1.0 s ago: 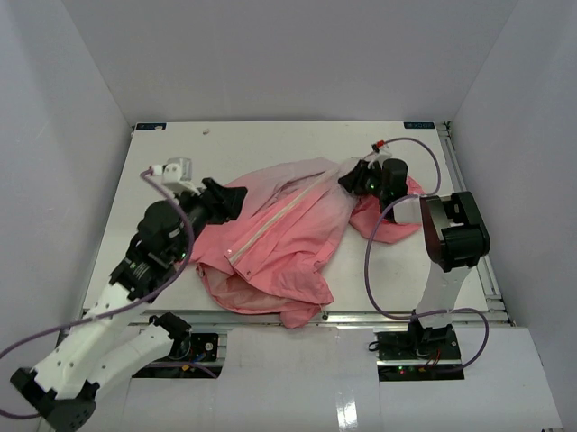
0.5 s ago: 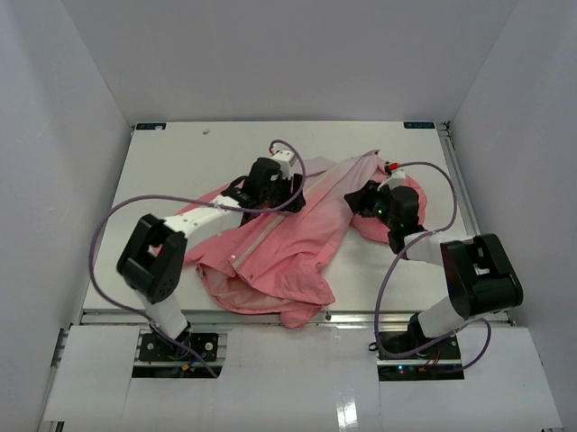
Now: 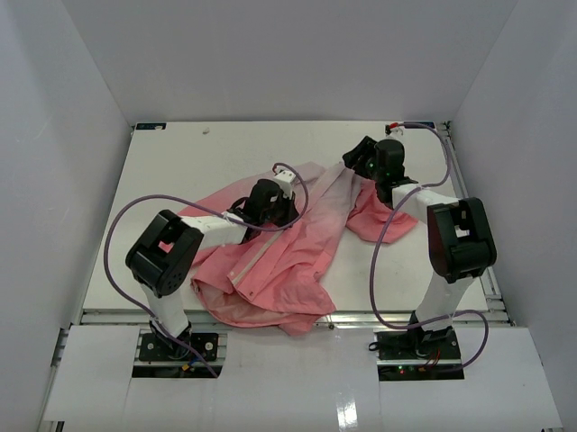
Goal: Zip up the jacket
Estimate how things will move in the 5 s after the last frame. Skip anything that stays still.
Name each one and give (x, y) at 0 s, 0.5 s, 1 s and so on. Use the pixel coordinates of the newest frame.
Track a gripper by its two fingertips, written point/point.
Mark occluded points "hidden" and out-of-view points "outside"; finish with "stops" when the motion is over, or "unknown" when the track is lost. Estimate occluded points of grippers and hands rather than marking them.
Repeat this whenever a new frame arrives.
pink jacket: (283, 239) (283, 246) (274, 227) (264, 256) stops
robot's left gripper: (298, 215)/(298, 215) (303, 221)/(303, 221) (286, 193)/(286, 193) (280, 243)/(280, 243) (276, 243)/(276, 243) stops
robot's right gripper: (344, 156)/(355, 162) (331, 163)/(332, 163) (335, 144)/(335, 144) (342, 217)/(345, 218) (344, 211)/(350, 212) (320, 158)/(327, 154) (322, 190)/(327, 186) (325, 188)/(332, 184) (329, 194)/(336, 191) (330, 198)/(335, 196) (330, 199)/(333, 197)

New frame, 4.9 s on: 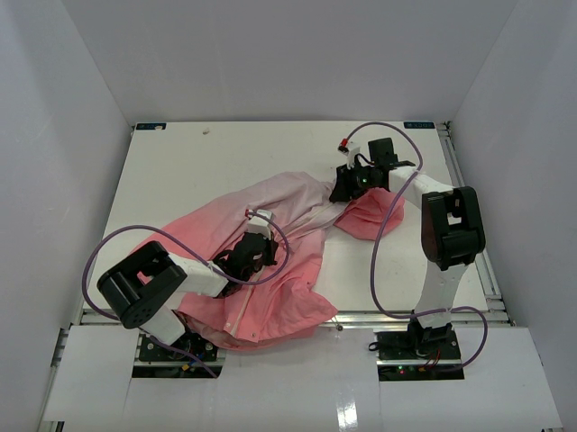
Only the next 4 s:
pink jacket: (262, 257) (262, 257) (262, 257) (261, 257) (258, 257) (261, 246) (270, 222) stops
robot's left gripper: (276, 242)/(276, 242) (276, 242)/(276, 242) (277, 241)/(277, 241) (278, 238)/(278, 238) (273, 243)/(273, 243) (275, 234)/(275, 234) (272, 193)/(272, 193) (264, 187)/(289, 193) (251, 200)/(275, 208)
robot's right gripper: (329, 199)/(333, 196) (332, 198)/(332, 198) (338, 181)/(338, 181) (338, 169)/(338, 169) (341, 162)/(341, 162) (346, 151)/(346, 151) (367, 135)/(368, 135) (376, 132)/(400, 132) (355, 191)/(382, 190)

